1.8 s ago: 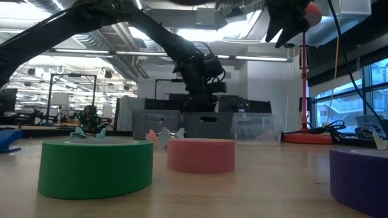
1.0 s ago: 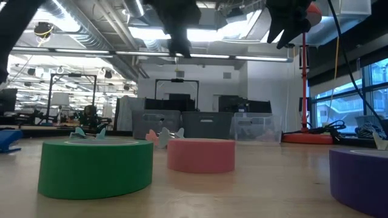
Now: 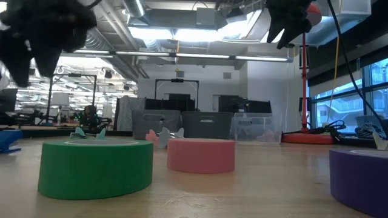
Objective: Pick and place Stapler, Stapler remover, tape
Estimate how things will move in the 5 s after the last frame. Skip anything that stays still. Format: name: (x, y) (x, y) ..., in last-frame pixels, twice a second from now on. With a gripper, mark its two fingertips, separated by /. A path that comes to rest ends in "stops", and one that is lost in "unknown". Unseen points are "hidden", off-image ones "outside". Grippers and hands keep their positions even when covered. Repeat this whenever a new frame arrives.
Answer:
blue stapler: (6, 140) (6, 140) (6, 140) (5, 140) (35, 91) hidden hidden hidden hidden hidden hidden
light gray bin: (156, 125) (156, 125) (156, 125) (156, 125) (156, 125) (156, 125) (156, 125) (156, 125) (156, 125) (149, 124) (150, 124)
robot's left gripper: (21, 87)/(43, 81) outside/(24, 118) outside/(15, 145) outside (35, 98)/(41, 97) (125, 75)/(128, 73) (162, 101)/(164, 101) (160, 119)/(161, 119) (157, 128)/(157, 128) (157, 135)/(157, 135) (159, 131)/(160, 130)

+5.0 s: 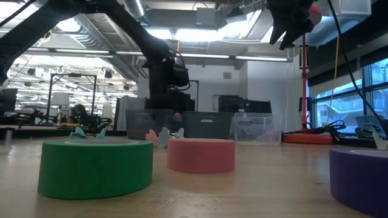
light gray bin: (150, 124) (150, 124) (150, 124) (152, 124) (156, 125) (161, 125) stops
robot's left gripper: (159, 131)/(160, 130) (155, 92)/(159, 88) (142, 70)/(137, 56) (155, 128)/(147, 128) (157, 124)/(152, 121) (103, 107)/(97, 91) (88, 82)/(84, 69) (89, 82)/(85, 72) (92, 81)/(89, 73) (93, 81)/(88, 73) (91, 82)/(84, 75)
robot's right gripper: (271, 45)/(281, 50) (274, 46)/(284, 51) (275, 46)/(285, 52) (275, 45)/(285, 52) (275, 43)/(284, 51) (284, 12)/(283, 33) (323, 24)/(305, 45) (384, 62)/(345, 84) outside/(364, 120) outside/(375, 147) outside

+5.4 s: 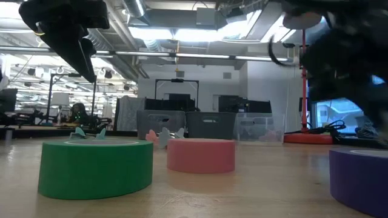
cream staple remover: (384, 123) (292, 81) (253, 91) (253, 120) (256, 127) (258, 131) stops
robot's left gripper: (93, 82)/(86, 76) (98, 80)/(94, 77) (100, 80)/(98, 76) (100, 80)/(98, 76) (100, 80)/(98, 76) (100, 80)/(98, 76) (96, 81)/(93, 76) (93, 81)/(87, 75) (96, 80)/(89, 74) (135, 72)/(118, 66) (151, 85)/(135, 71)
robot's right gripper: outside (263, 62)/(263, 64) (243, 94)/(245, 96) (248, 126)/(249, 127) (255, 135)/(256, 136) (248, 128)/(253, 131) (247, 78)/(253, 86) (267, 37)/(275, 50) (277, 30)/(285, 41) (268, 26)/(277, 38) (265, 21)/(273, 35)

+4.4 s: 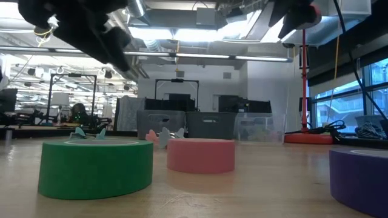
green tape roll: (96, 168) (96, 168) (96, 168) (96, 169) (105, 157) (153, 90) (185, 83) (203, 111) hidden hidden hidden
robot's left gripper: (126, 70)/(110, 64) (153, 90)/(139, 77) (119, 62)/(102, 27) (113, 136)/(104, 104) (114, 170)/(111, 165) (149, 79)/(148, 78) (185, 85)/(185, 85) (210, 107)/(210, 107) (210, 126)/(210, 126) (214, 118)/(216, 118) (185, 88)/(189, 77)
robot's right gripper: (271, 28)/(280, 39) (264, 24)/(274, 36) (266, 19)/(273, 32) (269, 23)/(272, 33) (269, 23)/(272, 33) (268, 28)/(273, 36) (269, 32)/(278, 39) (273, 38)/(283, 43) (274, 38)/(284, 43) (275, 38)/(284, 43) (278, 40)/(288, 44)

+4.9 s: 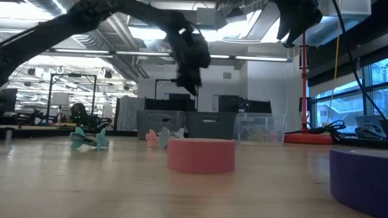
robot's left gripper: (195, 95)/(199, 87) (170, 48)/(168, 29) (65, 77)/(71, 62) (6, 94)/(24, 88) outside outside outside outside outside (139, 102)/(140, 101) (171, 118)/(172, 117)
robot's right gripper: (279, 40)/(288, 45) (279, 39)/(289, 44) (266, 32)/(275, 39) (266, 32)/(274, 38) (266, 33)/(274, 38) (266, 33)/(274, 39) (268, 34)/(276, 40) (270, 35)/(278, 40) (270, 35)/(278, 40) (273, 37)/(281, 41) (274, 40)/(282, 44)

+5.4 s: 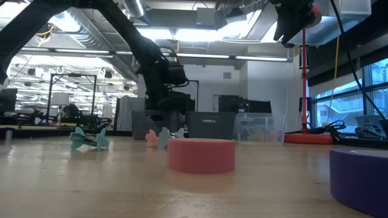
pink staple remover: (155, 138) (155, 138) (155, 138) (155, 138) (155, 138) (155, 138) (155, 138) (155, 138) (151, 138) (113, 138) (16, 136)
pale blue staple remover: (170, 138) (170, 138) (170, 138) (170, 138) (170, 138) (170, 138) (170, 138) (169, 138) (165, 138) (160, 138) hidden
robot's left gripper: (166, 135)/(167, 134) (168, 131)/(174, 129) (154, 81)/(160, 74) (86, 58)/(88, 32) (64, 90)/(61, 71) (69, 91)/(68, 74) (68, 94)/(68, 78) (67, 94)/(67, 79) (67, 94)/(67, 79) (68, 94)/(68, 79) (73, 94)/(73, 82)
robot's right gripper: (275, 41)/(283, 45) (275, 41)/(283, 45) (277, 42)/(285, 45) (269, 35)/(276, 43) (248, 11)/(250, 32) (173, 49)/(184, 73) (182, 96)/(198, 107) (172, 131)/(190, 138) (170, 146)/(182, 148) (184, 146)/(187, 147) (215, 114)/(215, 114)

